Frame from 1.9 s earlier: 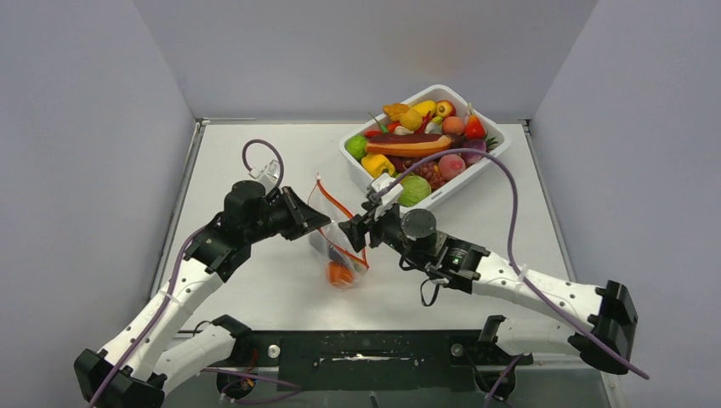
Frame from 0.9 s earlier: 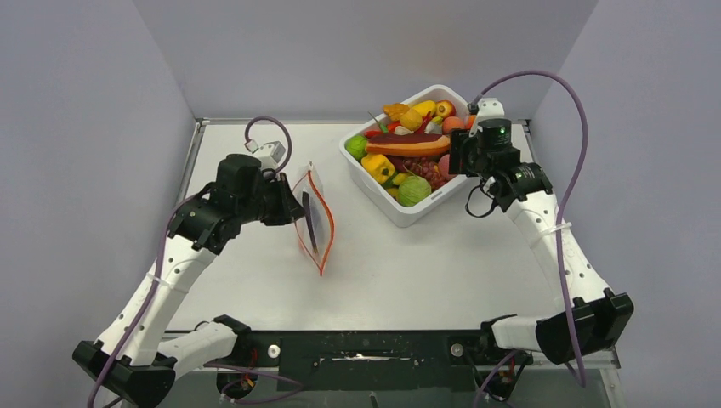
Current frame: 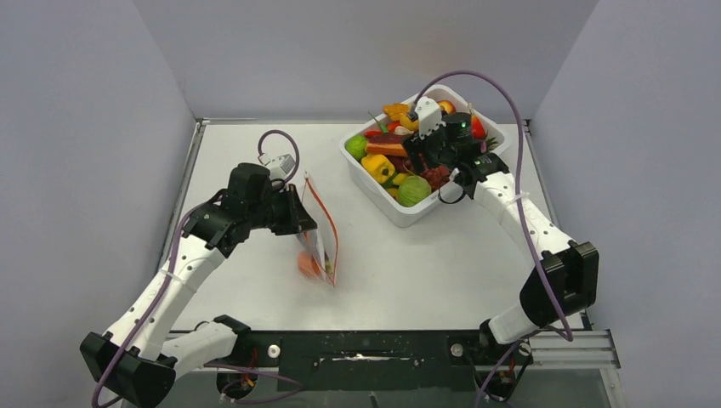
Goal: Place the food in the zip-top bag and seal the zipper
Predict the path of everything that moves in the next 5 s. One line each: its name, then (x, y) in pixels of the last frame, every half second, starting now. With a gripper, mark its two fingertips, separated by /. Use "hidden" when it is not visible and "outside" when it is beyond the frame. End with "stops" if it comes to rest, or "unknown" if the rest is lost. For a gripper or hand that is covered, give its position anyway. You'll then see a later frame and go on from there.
clear zip-top bag with orange zipper: (318, 231) (319, 231) (319, 232) (319, 233) (320, 233) (320, 233) (320, 230) (324, 224) (329, 218) (333, 216) (336, 214)
orange toy fruit: (310, 264) (310, 264) (310, 264) (311, 264) (312, 265) (312, 265) (313, 264) (320, 260) (328, 254) (332, 252) (333, 250)
dark grey toy fish: (319, 250) (320, 251) (320, 251) (322, 252) (323, 252) (323, 252) (324, 251) (328, 245) (333, 237) (337, 234) (340, 234)
long orange and dark red toy food slice: (410, 144) (410, 144) (410, 144) (410, 144) (410, 144) (408, 142) (402, 139) (398, 143) (394, 151) (375, 158) (350, 185)
robot's left gripper: (316, 225)/(316, 225) (318, 223)/(318, 223) (320, 224)/(320, 224) (319, 224)/(319, 224) (319, 225)/(319, 225) (319, 226)/(319, 226) (318, 222)/(318, 222) (320, 215)/(320, 215) (325, 208)/(325, 208) stops
robot's right gripper: (411, 155)/(431, 140) (405, 157)/(414, 140) (399, 161)/(404, 143) (396, 156)/(400, 141) (397, 152)/(399, 144) (397, 149)/(399, 143) (399, 137)/(403, 131) (399, 148)/(405, 143) (394, 161)/(400, 155) (382, 162)/(386, 157) (352, 193)/(356, 187)

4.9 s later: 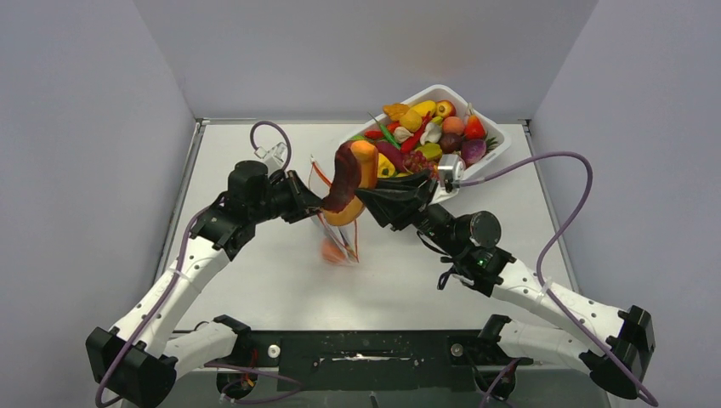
clear zip-top bag with orange zipper: (336, 214) (337, 212) (340, 216) (342, 221) (344, 229) (344, 231) (344, 233) (343, 233) (342, 232) (339, 230) (337, 227)
orange toy fruit: (333, 250) (331, 246) (335, 250) (338, 256) (337, 262) (335, 267) (333, 271) (331, 270) (329, 269) (329, 266) (330, 263)
dark grey toy fish: (340, 234) (337, 231) (337, 231) (339, 234) (343, 243) (336, 246) (331, 248) stops
long orange and dark red toy food slice: (350, 183) (346, 197) (345, 203) (344, 206) (345, 206) (354, 221) (360, 232) (359, 232) (358, 231) (352, 225) (345, 217)
robot's left gripper: (329, 205)/(329, 205) (329, 205)/(329, 205) (334, 203)/(334, 203) (335, 204)/(335, 204) (341, 213)/(341, 213) (340, 217)/(340, 217) (339, 217)/(339, 217) (339, 216)/(339, 216) stops
robot's right gripper: (356, 188)/(360, 182) (347, 204)/(352, 198) (347, 209)/(352, 204) (341, 215)/(346, 210) (344, 205)/(349, 200) (338, 215)/(360, 196) (356, 197)/(377, 183) (365, 227)/(378, 218) (369, 230)/(372, 228) (369, 218)/(373, 216) (347, 223)/(351, 222)

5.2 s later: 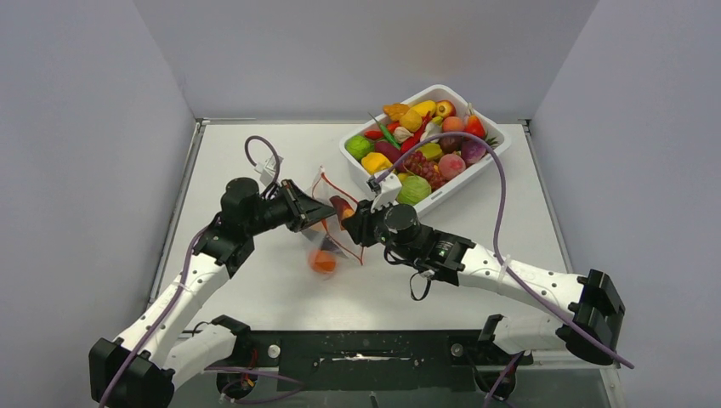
clear zip-top bag with orange zipper: (333, 225) (335, 229) (339, 233) (335, 213) (336, 206) (335, 227) (336, 233) (338, 233) (336, 237) stops
orange toy fruit: (322, 261) (323, 264) (327, 269) (341, 250) (351, 246) (326, 265) (323, 270) (331, 272) (328, 275) (323, 276) (322, 276)
dark grey toy fish: (327, 241) (329, 244) (333, 249) (334, 227) (338, 221) (327, 244) (328, 249) (335, 249) (331, 252) stops
long orange and dark red toy food slice: (344, 214) (347, 222) (351, 231) (344, 217) (339, 214) (336, 235) (337, 238) stops
robot's left gripper: (335, 210)/(335, 210) (335, 209)/(335, 209) (332, 210)/(332, 210) (324, 208)/(324, 208) (314, 199)/(314, 199) (324, 208)/(324, 208) (326, 214)/(326, 214) (324, 220)/(324, 220) stops
robot's right gripper: (345, 221)/(348, 220) (355, 232)/(376, 221) (366, 220)/(380, 214) (361, 220)/(361, 220) (358, 197)/(358, 197) (353, 208)/(362, 204) (395, 177)/(412, 173) (399, 166)/(424, 168) (382, 168)/(405, 179) (377, 160)/(399, 175) (373, 155)/(393, 172)

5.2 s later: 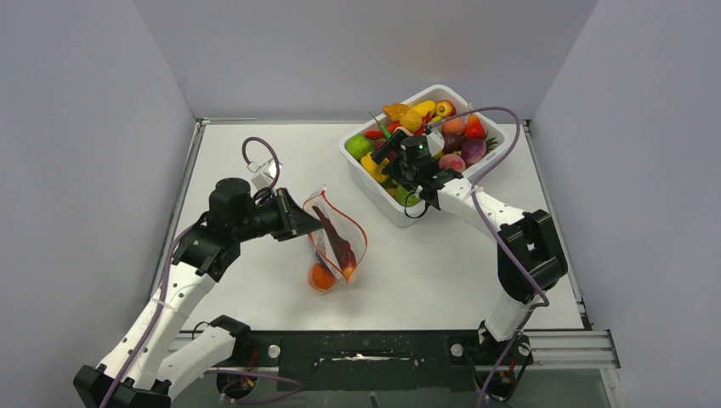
clear zip-top bag with orange zipper: (336, 239) (336, 240) (336, 240) (335, 240) (334, 239) (333, 239) (333, 239) (332, 237) (333, 231) (335, 231) (333, 224)
orange toy fruit: (322, 276) (322, 277) (322, 278) (322, 278) (322, 277) (322, 277) (321, 277) (320, 274) (312, 262) (315, 263) (335, 259)
long orange and dark red toy food slice: (337, 242) (337, 243) (337, 244) (337, 245) (337, 246) (337, 247) (337, 247) (336, 243) (334, 226) (335, 227) (341, 231)
yellow bell pepper: (377, 167) (377, 165) (375, 167) (366, 183) (358, 198) (347, 210) (341, 212) (341, 228) (342, 242) stops
robot's right gripper: (372, 155)/(391, 172) (372, 159)/(388, 172) (374, 159)/(389, 170) (388, 150)/(406, 159) (377, 178)/(397, 177) (343, 216)/(364, 209) (344, 210)/(366, 203) (338, 226)/(360, 218) (343, 211)/(373, 202) (350, 227)/(363, 222) (355, 221)/(355, 221)

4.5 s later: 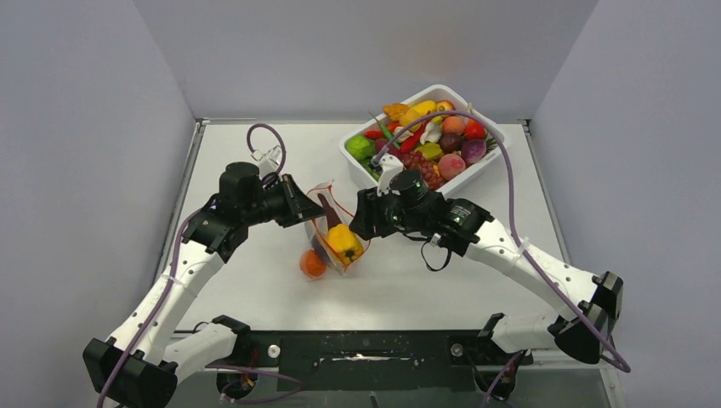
orange toy fruit: (313, 264) (333, 259) (347, 255) (337, 261) (329, 273) (323, 274) (324, 273) (324, 274) (323, 276) stops
dark grey toy fish: (322, 246) hidden hidden hidden (334, 255) (331, 258) (332, 258) (332, 259) stops
long orange and dark red toy food slice: (335, 227) (341, 231) (343, 230) (339, 230) (342, 249) (341, 252) (342, 252) (342, 253) (341, 257) stops
yellow bell pepper: (345, 243) (340, 242) (336, 236) (336, 225) (336, 229) (336, 231) (338, 231) (339, 231) (336, 234) stops
robot's left gripper: (325, 211)/(325, 211) (323, 211)/(323, 211) (309, 204)/(309, 204) (318, 208)/(318, 208) (326, 214)/(326, 214) (328, 215)/(328, 215) (329, 214)/(329, 214) (330, 216)/(330, 216) (328, 219)/(328, 219) stops
robot's right gripper: (352, 227)/(364, 221) (355, 222)/(355, 222) (353, 206)/(353, 206) (365, 209)/(365, 209) (374, 202)/(388, 199) (423, 164)/(454, 163) (463, 155)/(494, 162) (473, 143)/(499, 150) (469, 149)/(489, 154) (467, 150)/(479, 153) (469, 144)/(482, 147)

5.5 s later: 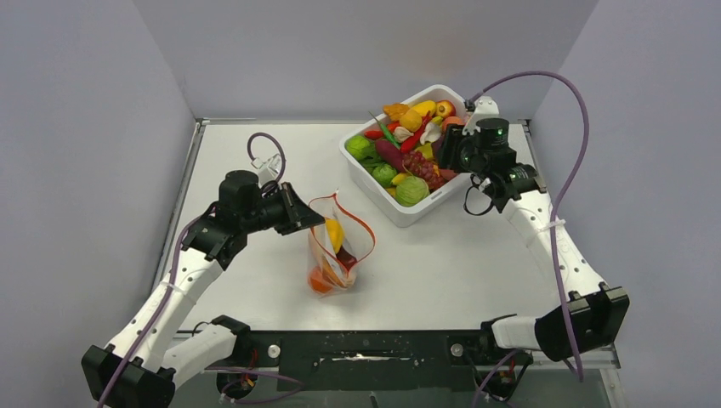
purple onion: (444, 151) (398, 184) (358, 218) (352, 233) (344, 250) (344, 250) (345, 251) stops
robot's right gripper: (439, 153)/(453, 153) (395, 192)/(406, 187) (360, 227)/(368, 220) (350, 237)/(363, 229) (348, 234)/(365, 223) (397, 190)/(418, 184) (441, 170)/(473, 167) (451, 159)/(474, 157) (441, 163)/(464, 160) (442, 164)/(461, 162) (438, 164)/(457, 161)

